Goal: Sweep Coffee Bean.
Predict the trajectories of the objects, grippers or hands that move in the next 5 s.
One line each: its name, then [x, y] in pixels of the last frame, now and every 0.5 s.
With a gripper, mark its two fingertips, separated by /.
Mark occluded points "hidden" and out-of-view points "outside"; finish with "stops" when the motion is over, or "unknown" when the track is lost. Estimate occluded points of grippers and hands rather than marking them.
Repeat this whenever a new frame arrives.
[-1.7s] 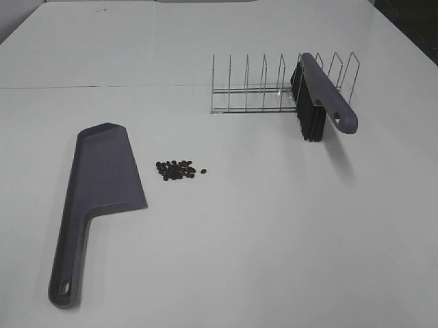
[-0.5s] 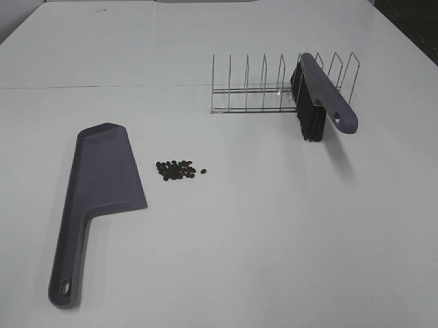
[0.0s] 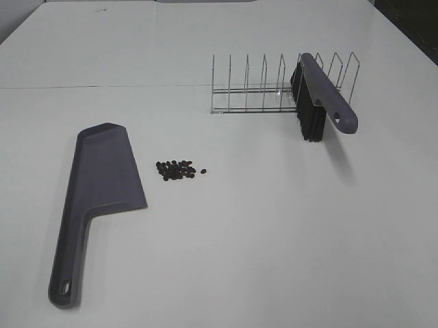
dark gray dustpan: [94, 195] [94, 195] [94, 195] [94, 195] [94, 195] [94, 195] [94, 195] [96, 195] [88, 193] [70, 189] [70, 189]
left gripper: outside outside outside outside [0, 236]/[70, 219] [28, 235]/[97, 220] [52, 238]/[118, 226] [56, 238]/[102, 234] [45, 230]/[68, 234] [22, 224]/[44, 229] [22, 223]/[44, 228]

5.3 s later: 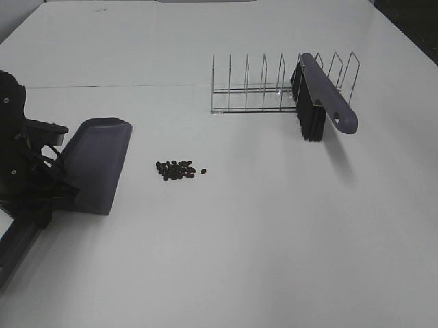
dark gray dustpan: [70, 189] [70, 189] [70, 189] [68, 190] [68, 195] [68, 195] [62, 191] [82, 185] [81, 184] [77, 188] [91, 192]
gray brush with black bristles: [320, 98] [320, 98] [320, 98] [320, 98] [325, 92] [337, 60] [339, 63] [305, 110] [276, 143] [266, 150] [246, 160]
left gripper: [22, 223]/[44, 228] [22, 223]/[44, 228] [22, 223]/[44, 228] [19, 225]/[41, 230] [14, 230]/[36, 236] [13, 230]/[35, 236] [4, 222]/[26, 229] [27, 214]/[48, 221] [27, 215]/[48, 221] [25, 219]/[46, 226] [39, 222]/[61, 230]
right gripper: outside [343, 33]/[387, 25] [308, 75]/[346, 70] [308, 90]/[340, 89] [315, 96]/[337, 91] [326, 66]/[350, 58] [323, 72]/[351, 62] [288, 119]/[312, 109] [260, 151]/[280, 140] [250, 157]/[271, 147] [231, 167]/[252, 158]

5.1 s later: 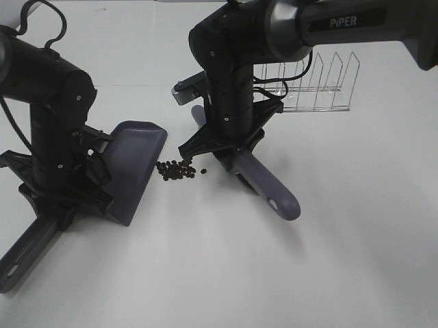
dark gray dustpan: [94, 193] [99, 190] [102, 190] [102, 190] [96, 198] [90, 212] [94, 215] [95, 207] [98, 184] [107, 176] [103, 180]
gray brush with black bristles: [242, 163] [185, 187] [140, 181] [170, 146] [206, 141] [212, 179] [157, 179] [185, 140] [324, 122] [368, 134] [369, 134]
dark coffee beans: [177, 170] hidden hidden hidden [103, 189] [93, 201] hidden hidden hidden hidden hidden
left gripper: [42, 223]/[64, 230] [48, 219]/[70, 228] [52, 221]/[75, 230] [52, 221]/[75, 230] [43, 232]/[66, 240] [31, 250]/[55, 258] [37, 251]/[61, 261] [40, 243]/[64, 252] [49, 218]/[73, 223] [60, 211]/[85, 216] [58, 213]/[84, 217]
right gripper: [227, 169]/[248, 160] [166, 192]/[190, 183] [126, 184]/[152, 177] [159, 149]/[185, 141] [195, 146]/[221, 136] [198, 187]/[224, 175] [141, 186]/[170, 174] [170, 144]/[200, 133] [308, 126]/[335, 111] [358, 140]/[385, 126] [358, 139]/[383, 129]

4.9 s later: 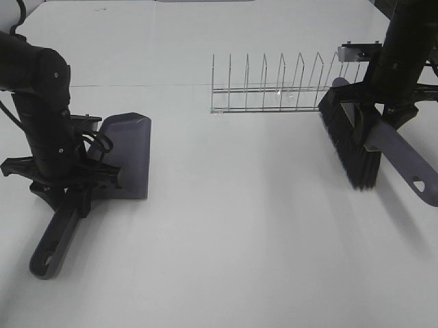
dark gray dustpan: [103, 180] [105, 180] [105, 169] [104, 166] [104, 167] [103, 169] [103, 169] [103, 170] [103, 170] [109, 165] [113, 164]
gray brush with black bristles: [371, 138] [354, 107] [338, 106] [337, 108] [342, 111] [347, 113] [340, 107] stops
dark coffee beans: hidden hidden hidden hidden hidden [94, 175] [94, 176] [94, 176] [94, 176] [100, 172] [103, 172]
left gripper: [58, 213]/[83, 217] [60, 214]/[85, 219] [60, 202]/[86, 206] [59, 199]/[86, 203] [58, 200]/[85, 204] [58, 200]/[84, 205] [58, 200]/[84, 205] [58, 200]/[84, 206] [58, 200]/[84, 206] [67, 197]/[92, 201] [68, 189]/[101, 191]
right gripper: [360, 143]/[385, 133] [344, 109]/[367, 102] [331, 107]/[353, 102] [330, 111]/[353, 106] [335, 115]/[358, 109] [339, 119]/[362, 112] [333, 113]/[356, 107] [332, 112]/[356, 106] [321, 96]/[363, 93] outside outside

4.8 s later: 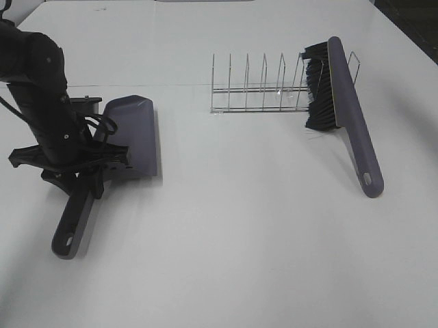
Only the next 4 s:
dark coffee beans: [104, 169] [102, 176] stops
left gripper: [73, 195]/[97, 199] [61, 181]/[106, 180] outside outside outside outside outside outside outside

